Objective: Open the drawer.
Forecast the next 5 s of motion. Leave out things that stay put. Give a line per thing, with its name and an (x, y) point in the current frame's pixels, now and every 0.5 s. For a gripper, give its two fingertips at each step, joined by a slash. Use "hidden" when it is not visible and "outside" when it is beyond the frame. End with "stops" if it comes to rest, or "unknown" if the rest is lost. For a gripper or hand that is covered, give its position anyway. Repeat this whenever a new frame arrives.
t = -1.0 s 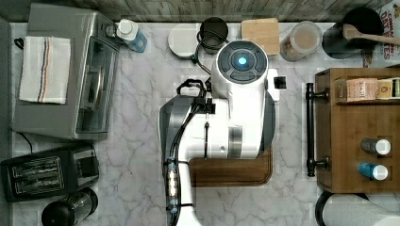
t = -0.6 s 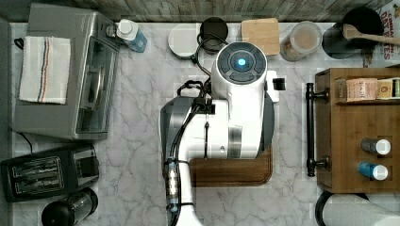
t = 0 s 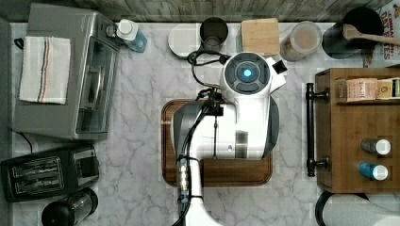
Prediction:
gripper: (256, 105)/(226, 97) (285, 94)/(255, 91) (325, 105)/(295, 99) (330, 126)/(302, 120) (314, 127)/(286, 125) (309, 116)/(281, 115) (316, 122)/(287, 120) (316, 121)/(288, 118) (316, 123)/(288, 120) (321, 129)/(294, 123) (318, 129)/(292, 123)

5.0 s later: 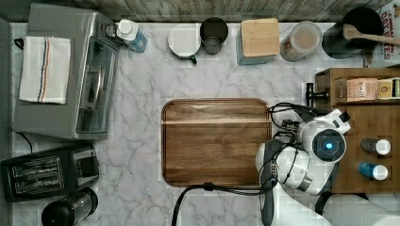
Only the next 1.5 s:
wooden drawer with black handle: (321, 130) (316, 130) (305, 130) (296, 130)
gripper: (318, 129)/(292, 123) (308, 125)/(282, 122) (289, 125)/(264, 123) (260, 125)/(235, 121)

